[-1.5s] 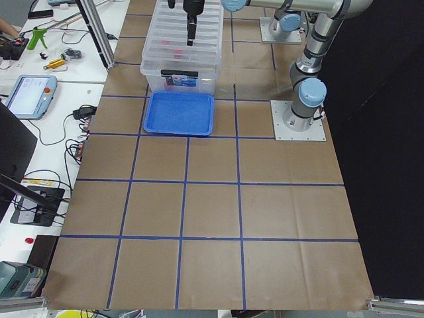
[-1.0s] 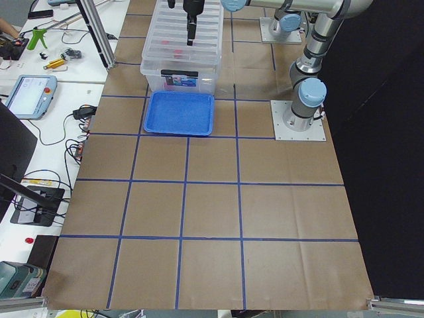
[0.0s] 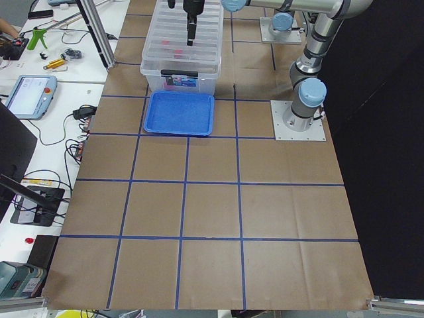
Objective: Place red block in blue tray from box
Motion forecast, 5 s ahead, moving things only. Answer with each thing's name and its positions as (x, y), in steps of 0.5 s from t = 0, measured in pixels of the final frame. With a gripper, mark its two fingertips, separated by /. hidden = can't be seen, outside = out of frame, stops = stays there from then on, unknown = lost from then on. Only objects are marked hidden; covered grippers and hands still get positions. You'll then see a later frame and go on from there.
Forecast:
clear ribbed plastic lid: (185, 27) (185, 27) (185, 27) (185, 25) (186, 17) (187, 12) (188, 7) stops
robot's left gripper: (189, 46)/(190, 33) (189, 46)/(190, 33) (189, 46)/(190, 33) (189, 46)/(190, 33) (189, 46)/(190, 33) (189, 47)/(190, 34) (190, 46)/(191, 33) (187, 46)/(195, 35) (186, 44)/(201, 37) (185, 48)/(203, 44) (184, 49)/(202, 47)

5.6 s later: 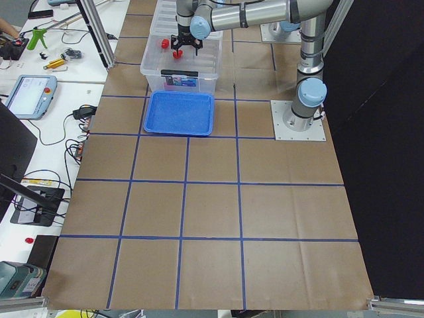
red block: hidden hidden hidden hidden (190, 71) (187, 81) (183, 91) (180, 101) (182, 106) (185, 112) (187, 117)
robot's left gripper: (180, 57)/(197, 56) (183, 70)/(199, 69) (189, 78)/(204, 77) (191, 80)/(202, 80) (189, 70)/(195, 70) (179, 58)/(185, 59) (172, 77)/(179, 77) (179, 104)/(185, 104) (185, 114)/(191, 114) (183, 114)/(191, 114) (175, 102)/(192, 101)

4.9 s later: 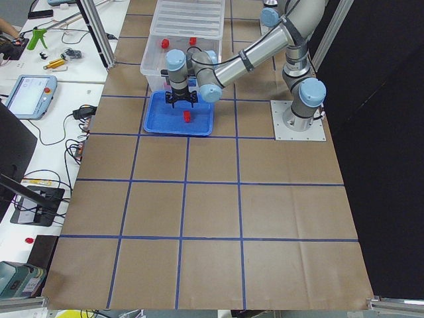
clear ribbed plastic lid: (188, 7) (188, 7) (188, 7) (187, 10) (187, 14) (186, 19) (185, 24) (184, 27) stops
robot's left gripper: (175, 105)/(192, 105) (177, 73)/(195, 69) (183, 54)/(200, 47) (188, 49)/(199, 39) (193, 47)/(199, 35) (196, 45)/(201, 33) stops

